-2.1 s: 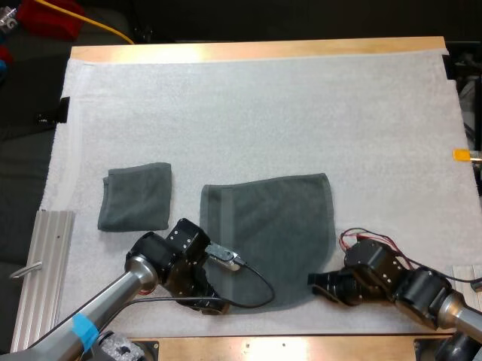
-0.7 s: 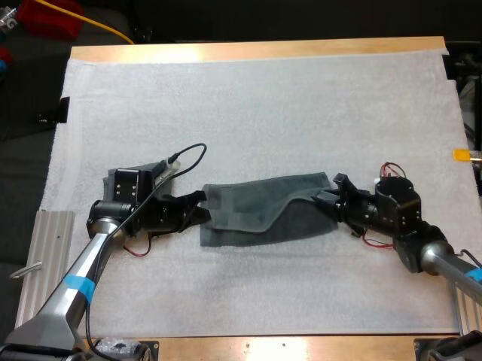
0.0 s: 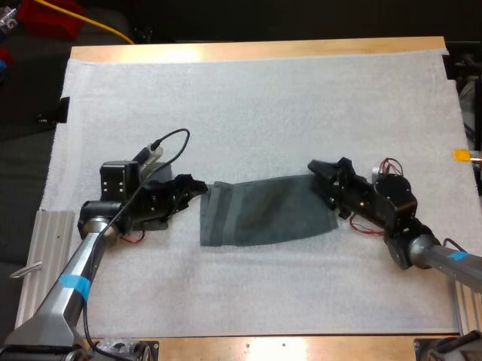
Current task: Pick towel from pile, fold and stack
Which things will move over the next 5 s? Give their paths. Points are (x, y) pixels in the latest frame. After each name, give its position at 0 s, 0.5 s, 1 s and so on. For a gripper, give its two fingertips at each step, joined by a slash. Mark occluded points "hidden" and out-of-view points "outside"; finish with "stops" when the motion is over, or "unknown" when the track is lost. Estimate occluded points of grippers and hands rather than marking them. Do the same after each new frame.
dark gray towel: (268, 211) (268, 211) (268, 211) (268, 211) (268, 211) (268, 211) (268, 211) (268, 211) (268, 211) (269, 210) (280, 210)
robot's left gripper: (191, 199)/(206, 179) (190, 202)/(206, 191) (178, 211)/(198, 206) (173, 230)/(194, 226) (171, 241)/(192, 239) stops
robot's right gripper: (314, 165)/(321, 178) (306, 171)/(317, 180) (313, 186)/(331, 191) (329, 204)/(353, 206) (343, 221)/(371, 220) (358, 202)/(391, 197) (355, 198)/(383, 197) (340, 202)/(363, 203) (320, 205)/(341, 205) (311, 208)/(326, 209) (332, 201)/(332, 201)

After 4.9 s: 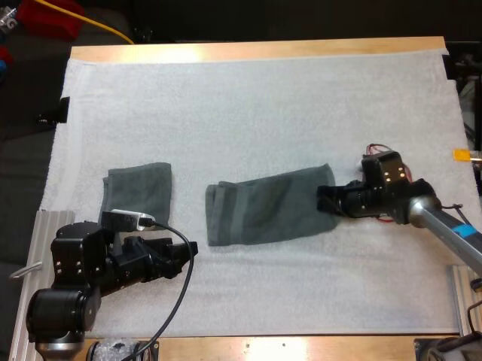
dark gray towel: (273, 208) (307, 215) (340, 219) (330, 216) (313, 219) (310, 220) stops
robot's left gripper: (173, 244)/(194, 242) (173, 244)/(194, 242) (183, 249)/(203, 250) (183, 249)/(203, 250) (183, 249)/(203, 250) (183, 249)/(203, 250) (183, 249)/(203, 250) (183, 249)/(203, 250) (183, 249)/(203, 250) (183, 242)/(203, 244) (184, 239)/(204, 241)
robot's right gripper: (327, 203)/(328, 203) (363, 219)/(364, 219) (399, 220)/(400, 219) (360, 210)/(361, 210) (307, 220)/(308, 220) (293, 221)/(308, 220) (262, 228)/(287, 224) (260, 229)/(286, 225) (283, 224)/(312, 215) (313, 230)/(345, 217) (341, 231)/(376, 216)

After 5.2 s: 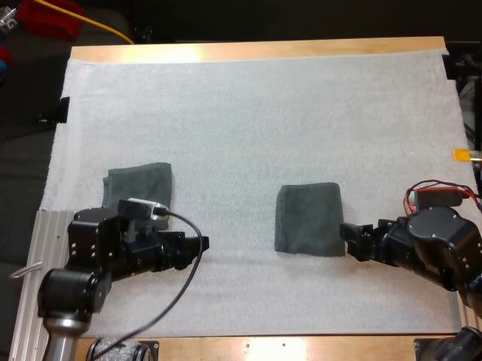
dark gray towel: (310, 220) (310, 220) (310, 220) (310, 220) (310, 220) (310, 220) (315, 220) (303, 219) (266, 217) (213, 202) (164, 189)
robot's left gripper: (187, 237)/(207, 236) (228, 233)/(248, 232) (257, 231)/(278, 226) (265, 226)/(286, 218) (274, 222)/(293, 211) (282, 228)/(301, 214) (299, 232)/(320, 219) (299, 235)/(300, 235) (257, 219)/(258, 219) (195, 196)/(196, 197) (154, 177)/(155, 177)
robot's right gripper: (343, 231)/(378, 216) (342, 232)/(377, 217) (335, 239)/(367, 222) (330, 237)/(361, 219) (329, 238)/(360, 220) stops

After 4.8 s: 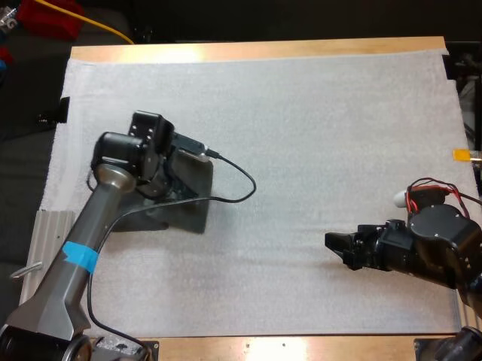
dark gray towel: (179, 192) (141, 184) (139, 193) (136, 197) stops
robot's left gripper: (169, 185)/(170, 185) (146, 176)/(147, 176) (127, 195)/(129, 195) (106, 199)/(121, 200) (90, 194)/(121, 193) (123, 167)/(150, 159) (132, 179)/(158, 170) (126, 172)/(153, 164) (121, 207)/(150, 199) (127, 218)/(155, 211) (120, 171)/(150, 163)
robot's right gripper: (328, 240)/(358, 221) (328, 240)/(358, 221) (328, 240)/(358, 221) (328, 240)/(358, 221) (317, 237)/(343, 215) (312, 234)/(336, 210) (312, 234)/(336, 211) (312, 234)/(336, 211) (311, 236)/(335, 212) stops

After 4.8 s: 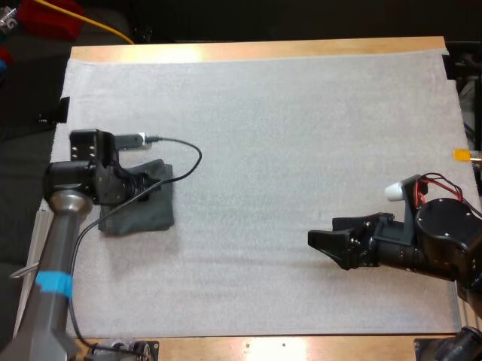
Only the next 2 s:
robot's left gripper: (120, 185)/(149, 176) (115, 169)/(145, 162) (107, 180)/(140, 175) (105, 184)/(138, 180) (88, 214)/(125, 215)
robot's right gripper: (310, 238)/(333, 214) (317, 222)/(345, 199) (374, 184)/(408, 171) (438, 198)/outside (454, 221)/outside

